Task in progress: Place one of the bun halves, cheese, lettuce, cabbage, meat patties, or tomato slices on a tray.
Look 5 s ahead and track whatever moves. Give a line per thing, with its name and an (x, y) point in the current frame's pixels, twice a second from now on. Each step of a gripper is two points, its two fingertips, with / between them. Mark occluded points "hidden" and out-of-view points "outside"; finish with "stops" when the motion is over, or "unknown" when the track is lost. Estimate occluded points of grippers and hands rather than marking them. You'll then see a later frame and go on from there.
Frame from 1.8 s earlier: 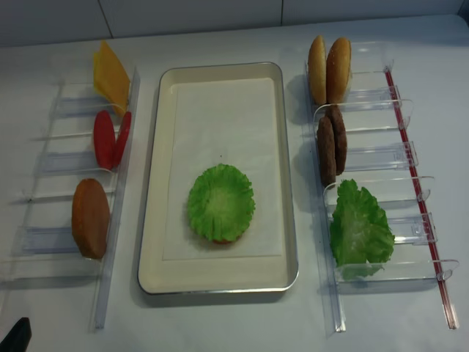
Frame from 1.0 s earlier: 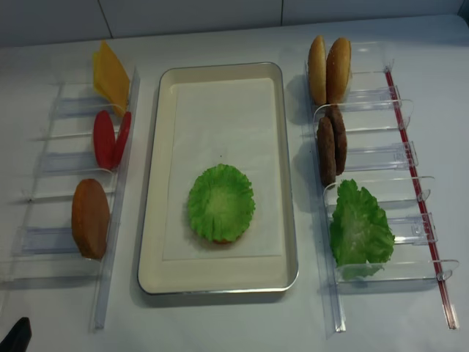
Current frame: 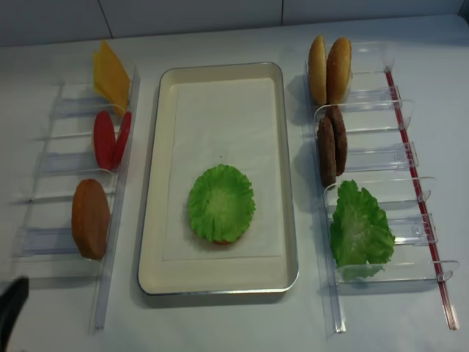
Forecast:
red tomato slice: (122, 139) (122, 139) (122, 139) (122, 139) (122, 139) (122, 139) (122, 139) (119, 139) (115, 113) (115, 107) (152, 127)
black robot gripper: (25, 279)/(22, 287) (64, 180)/(61, 219) (135, 146)/(109, 156) (148, 131)/(118, 130) (143, 128)/(116, 125) (138, 129)/(114, 126) (136, 130)/(114, 127) (125, 128)/(117, 126) (120, 98)/(114, 97) (121, 88)/(114, 88) (157, 105)/(151, 108)

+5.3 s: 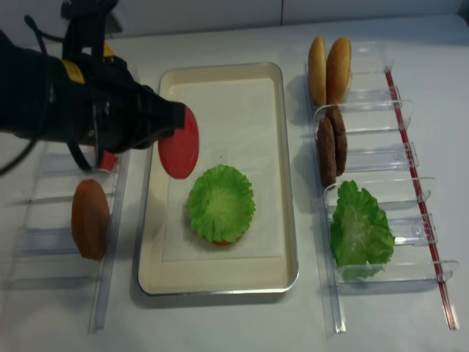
red tomato slice: (178, 141) (191, 155) (213, 181) (217, 190) (218, 187) (223, 195) (219, 199) (218, 202) (216, 205) stops
black robot gripper: (182, 117)/(176, 122) (179, 138)/(174, 144) (200, 165)/(196, 171) (204, 173)/(201, 179) (206, 170)/(202, 176) (211, 178)/(207, 184) (208, 183)/(204, 189) (211, 181)/(200, 193) (217, 173)/(192, 194) (207, 150)/(177, 164) (180, 107)/(145, 113)

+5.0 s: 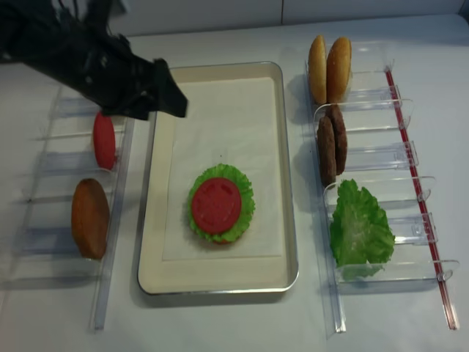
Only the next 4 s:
black robot gripper: (185, 108)/(149, 114) (124, 102)/(99, 106) (82, 154)/(57, 178) (52, 225)/(38, 271) (38, 293)/(34, 338) (34, 321)/(31, 351) stops

